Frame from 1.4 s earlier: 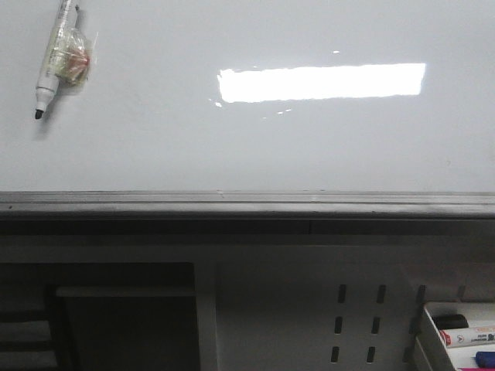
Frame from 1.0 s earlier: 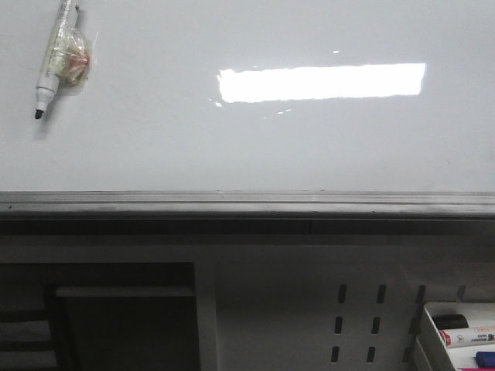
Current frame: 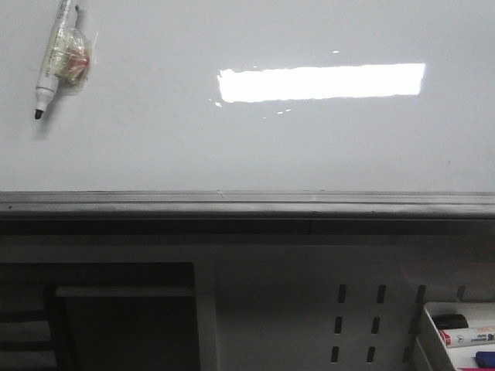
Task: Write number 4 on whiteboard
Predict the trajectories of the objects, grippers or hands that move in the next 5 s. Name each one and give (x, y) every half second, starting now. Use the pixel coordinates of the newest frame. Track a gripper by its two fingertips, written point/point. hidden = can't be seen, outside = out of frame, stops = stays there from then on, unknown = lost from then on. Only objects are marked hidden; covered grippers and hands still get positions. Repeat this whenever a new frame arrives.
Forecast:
white marker with taped red magnet: (60, 53) (60, 53) (60, 53) (60, 53) (60, 53) (60, 53) (64, 49) (102, 40) (227, 64) (276, 72) (274, 68)
robot's left gripper: outside outside outside outside outside (44, 22)/(72, 10) (67, 37)/(75, 34) (109, 2)/(115, 1) (242, 35)/(248, 40) (265, 60)/(272, 67) (265, 52)/(272, 59)
robot's right gripper: outside outside outside outside outside outside outside outside outside/(450, 3) outside/(325, 31) (309, 2)/(318, 30)

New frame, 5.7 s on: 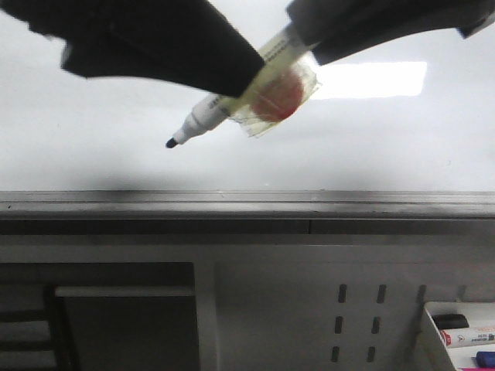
white marker with taped red magnet: (274, 70) (267, 36) (261, 3) (241, 56) (287, 33) (293, 48) (265, 35) (223, 13) (202, 18) (201, 25) (200, 32)
robot's left gripper: (229, 7)/(265, 29) outside outside outside outside outside outside outside outside outside outside
robot's right gripper: (320, 18)/(324, 29) outside outside (257, 32)/(266, 34) (366, 17)/(377, 18) outside/(315, 1) (315, 2)/(325, 7) outside outside outside outside

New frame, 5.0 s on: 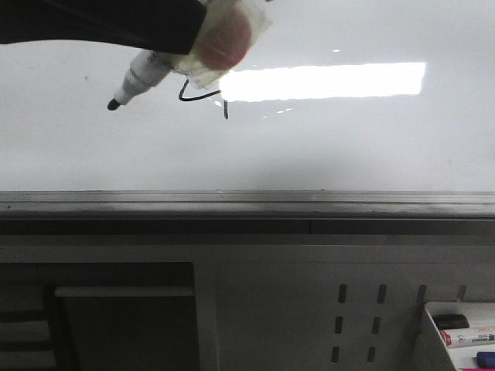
white marker with taped red magnet: (200, 32) (197, 30) (193, 31) (169, 24) (145, 29) (122, 34) (112, 37) (109, 40) stops
robot's left gripper: outside outside outside outside (78, 6)/(89, 2) (116, 17)/(126, 15) (120, 15)/(131, 12) (104, 20)/(147, 9) outside outside outside

